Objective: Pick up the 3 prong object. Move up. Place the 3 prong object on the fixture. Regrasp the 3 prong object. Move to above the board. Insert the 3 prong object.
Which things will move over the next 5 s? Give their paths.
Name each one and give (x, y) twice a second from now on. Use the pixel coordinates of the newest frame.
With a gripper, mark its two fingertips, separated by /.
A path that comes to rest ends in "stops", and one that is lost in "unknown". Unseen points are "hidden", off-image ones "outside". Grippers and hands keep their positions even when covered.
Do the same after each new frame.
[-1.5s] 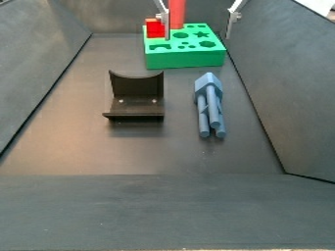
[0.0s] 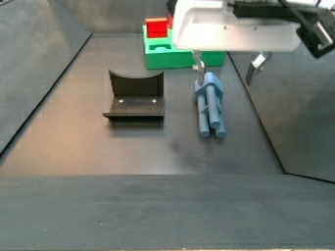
blue three-prong object: (210, 104) (210, 104) (210, 104) (210, 104) (210, 104) (210, 104) (210, 103) (210, 103) (210, 103) (213, 90) (215, 76)
gripper: (203, 84)/(244, 84) (205, 89)/(246, 90) (204, 98)/(243, 99) (203, 98)/(243, 102) (192, 109)/(231, 112) (192, 117)/(229, 119) (199, 112)/(221, 114) (202, 112)/(218, 113) (200, 111)/(217, 112) (201, 100)/(218, 102) (202, 86)/(220, 88)

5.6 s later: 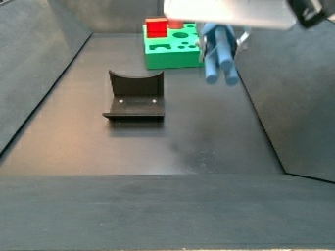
blue three-prong object: (219, 49) (215, 28) (204, 14) (181, 12) (160, 12) (143, 15) (135, 16) (136, 28) (138, 56) (136, 72) (136, 75)
gripper: (206, 59)/(226, 61) (211, 33)/(232, 35) (189, 27)/(210, 30) (166, 25)/(186, 27) (147, 24)/(167, 27) (132, 25)/(152, 27) (123, 24)/(144, 25) (124, 23)/(145, 23) (127, 55)/(145, 54) (127, 82)/(144, 81) (127, 82)/(143, 82)

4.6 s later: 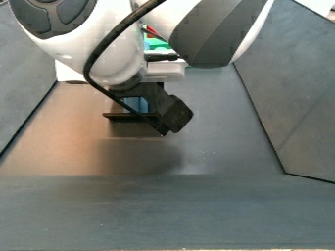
gripper: (127, 82)/(143, 82) (120, 82)/(150, 82) (112, 64)/(151, 64) (107, 36)/(150, 37) outside outside outside outside outside outside (110, 4)/(154, 0)

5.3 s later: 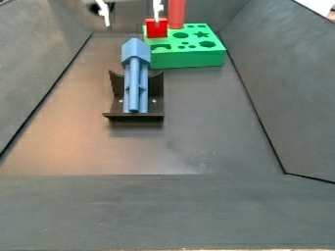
blue three-prong object: (136, 75) (136, 74) (137, 68) (141, 41) (141, 12) (147, 3) hidden hidden hidden (177, 0) (180, 0)
gripper: (113, 27)/(155, 23) (117, 56)/(155, 54) (129, 64)/(145, 63) (131, 37)/(149, 35) (129, 2)/(149, 0) outside outside outside outside outside outside

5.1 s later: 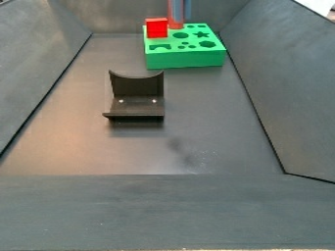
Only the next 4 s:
blue three-prong object: (181, 0) (192, 1) (191, 8) (192, 12) (191, 14) (190, 17) (189, 17) (189, 18) (189, 24)
gripper: outside outside outside outside outside (186, 1)/(196, 4) (186, 1)/(195, 4) (186, 1)/(195, 5) (186, 8)/(196, 12)

